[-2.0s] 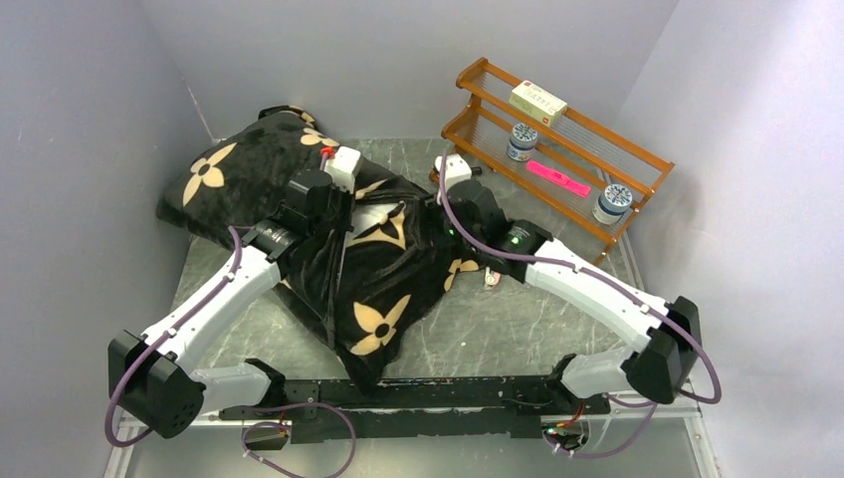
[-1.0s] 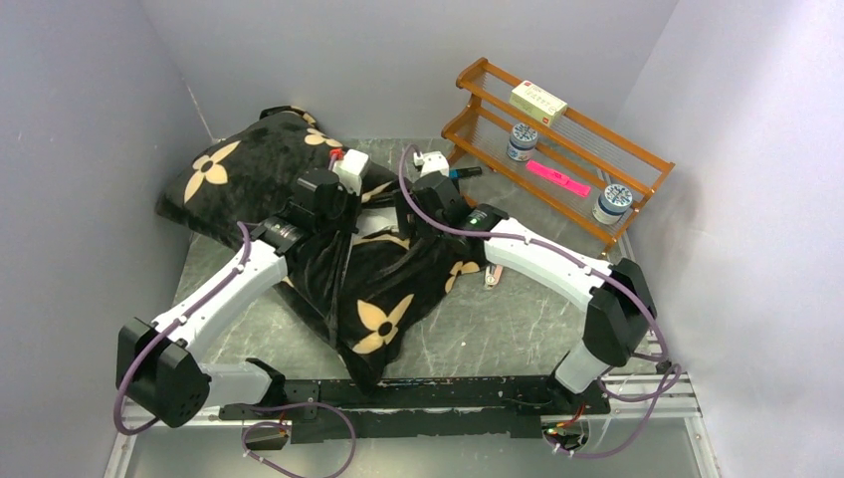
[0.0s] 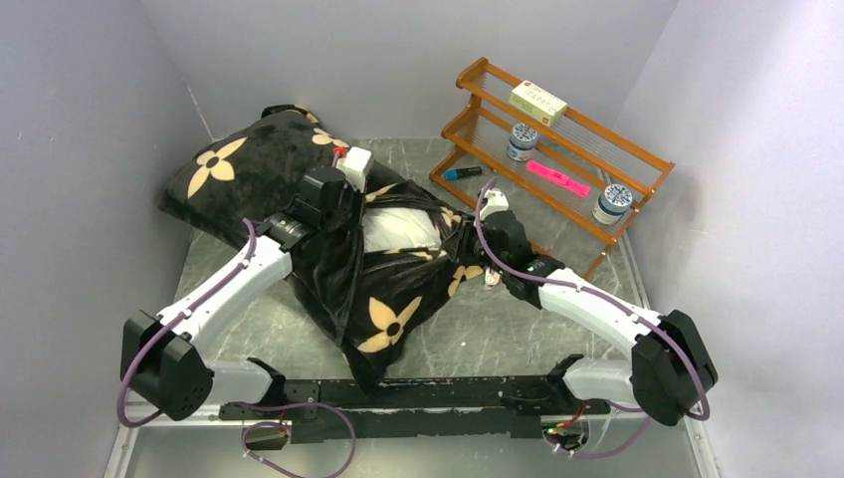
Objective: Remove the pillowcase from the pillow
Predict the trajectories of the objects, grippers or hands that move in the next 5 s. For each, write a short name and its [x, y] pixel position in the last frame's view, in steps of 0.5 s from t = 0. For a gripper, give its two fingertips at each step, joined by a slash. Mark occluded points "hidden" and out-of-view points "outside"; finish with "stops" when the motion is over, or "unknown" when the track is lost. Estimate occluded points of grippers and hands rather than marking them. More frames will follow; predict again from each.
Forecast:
robot's left gripper: [362, 207]/[365, 208] [399, 220]/[417, 230] [421, 229]/[449, 243] [417, 224]/[448, 239] [408, 231]/[439, 246] [409, 233]/[439, 247] [412, 237]/[427, 243] [412, 238]/[412, 238] [393, 238]/[394, 238] [387, 238]/[387, 238] [383, 238]/[383, 238]
robot's right gripper: [445, 244]/[452, 244] [442, 247]/[443, 247] [441, 250]/[441, 250] [448, 253]/[448, 253] [448, 254]/[449, 254] [455, 253]/[455, 253] [456, 254]/[456, 254] [459, 255]/[459, 254] [458, 256]/[458, 256] [455, 255]/[456, 255] [434, 245]/[455, 239]

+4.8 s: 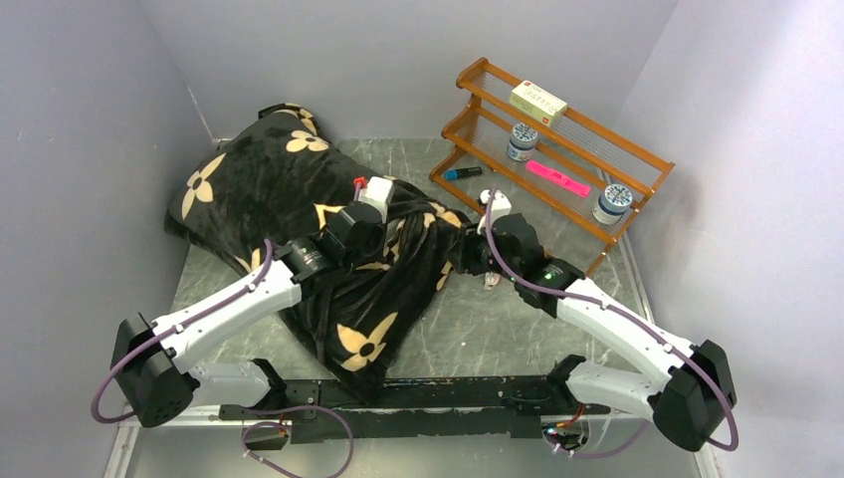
robot's left gripper: [381, 237]/[381, 237] [384, 238]/[384, 238] [384, 238]/[384, 238] [383, 239]/[383, 239] [376, 237]/[376, 237] [361, 236]/[361, 236] [353, 236]/[353, 236] [345, 234]/[361, 242] [413, 229]/[435, 257] [415, 217]/[438, 252] [423, 225]/[440, 258]
robot's right gripper: [446, 253]/[460, 250] [413, 225]/[442, 217] [397, 229]/[428, 221] [423, 236]/[429, 234] [447, 241]/[448, 240] [450, 243]/[452, 243] [445, 247]/[447, 247] [444, 254]/[445, 254] [437, 255]/[439, 255] stops

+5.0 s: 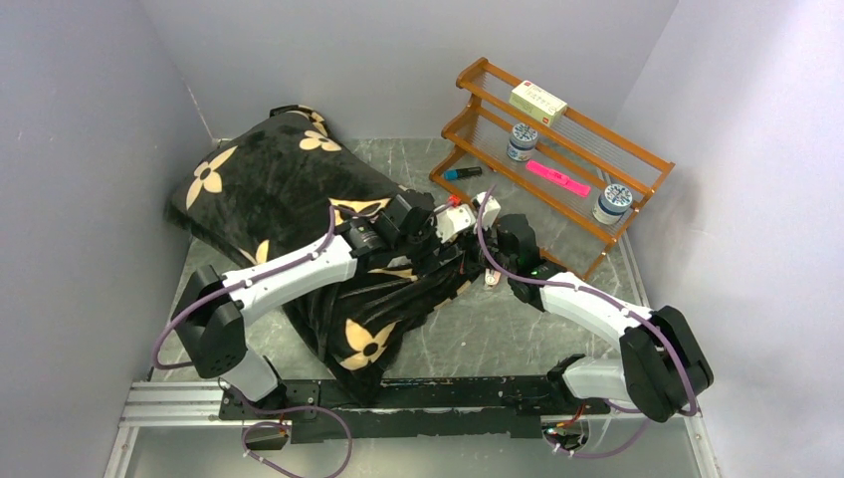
robot's left gripper: [422, 225]/[439, 258] [425, 238]/[426, 239] [413, 233]/[413, 233] [394, 226]/[394, 226] [386, 229]/[386, 229] [389, 221]/[389, 221] [390, 219]/[390, 219] [391, 219]/[391, 219] [391, 220]/[391, 220] [387, 219]/[387, 220] [394, 215]/[394, 215]
robot's right gripper: [436, 254]/[438, 254] [438, 253]/[440, 252] [447, 247]/[449, 247] [445, 248]/[447, 247] [435, 247]/[437, 247] [452, 239]/[483, 228] [446, 252]/[474, 231] [394, 289]/[414, 251] [375, 287]/[385, 256] [392, 288]/[393, 286] [405, 289]/[405, 288]

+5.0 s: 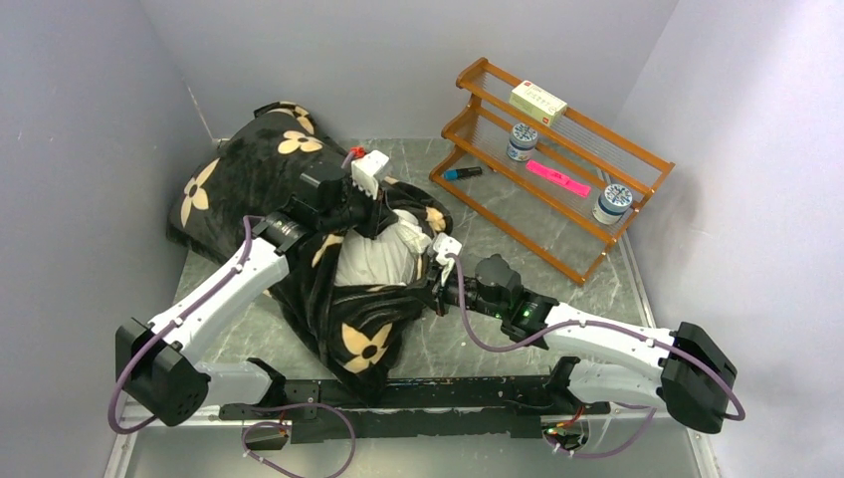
robot's left gripper: [394, 215]/[396, 216] [371, 215]/[388, 229] [395, 252]/[420, 275] [387, 247]/[418, 269] [405, 249]/[407, 250] [408, 248]/[408, 248] [408, 249]/[408, 249] [405, 248]/[406, 249] [394, 241]/[394, 241] [380, 236]/[381, 236] [361, 234]/[361, 235]
robot's right gripper: [405, 289]/[405, 288] [410, 289]/[410, 288] [416, 286]/[417, 285] [416, 287]/[416, 287] [420, 285]/[421, 284] [416, 296]/[440, 285] [411, 252]/[441, 261] [424, 267]/[427, 268] [429, 271]/[429, 271] [432, 266]/[432, 266] [434, 256]/[434, 256]

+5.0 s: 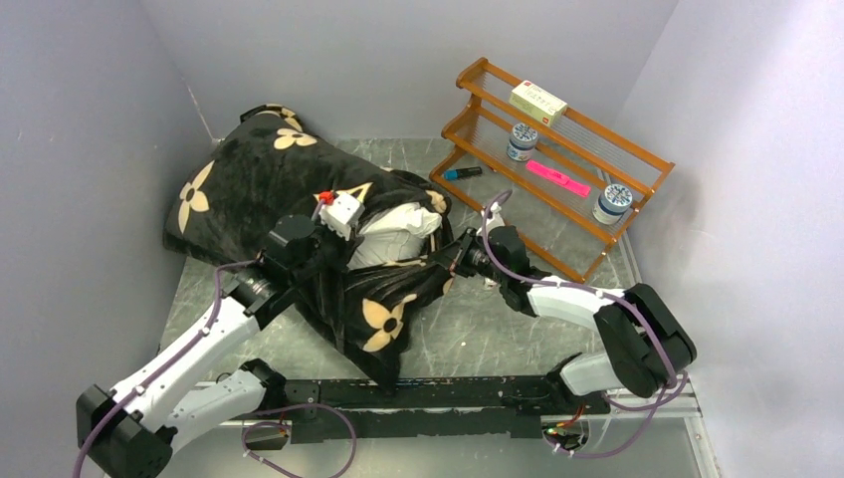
robot's left gripper: [360, 235]/[360, 235] [355, 216]/[371, 230] [401, 217]/[419, 241] [433, 202]/[457, 230] [431, 204]/[454, 233] [428, 219]/[432, 223] [412, 227]/[412, 228] [409, 232]/[410, 233] [402, 235]/[402, 235] [379, 237]/[380, 238] [363, 242]/[364, 243]
robot's right gripper: [434, 256]/[434, 256] [444, 245]/[445, 245] [444, 247]/[457, 247] [462, 246]/[490, 252] [474, 243]/[503, 251] [469, 238]/[496, 244] [453, 242]/[474, 244] [423, 241]/[440, 244] [424, 245]/[425, 246] [433, 246]/[433, 246] [438, 247]/[438, 247]

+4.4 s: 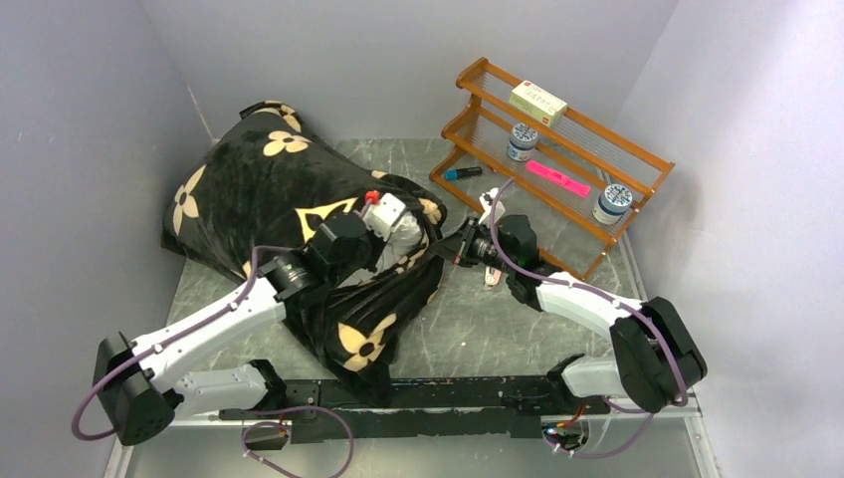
robot's left gripper: [382, 237]/[382, 237] [365, 241]/[365, 242] [338, 253]/[338, 254] [355, 250]/[356, 251] [356, 251]/[356, 251] [357, 242]/[380, 264] [371, 216]/[394, 254] [385, 218]/[402, 259] [382, 234]/[391, 253] [375, 241]/[376, 241] [367, 241]/[368, 241]
robot's right gripper: [432, 246]/[432, 246] [437, 247]/[437, 247] [466, 235]/[466, 235] [427, 237]/[436, 236] [399, 236]/[410, 237] [384, 242]/[394, 243] [378, 244]/[388, 243] [378, 243]/[388, 243] [378, 244]/[388, 244] [382, 244]/[391, 242] [395, 240]/[400, 239]

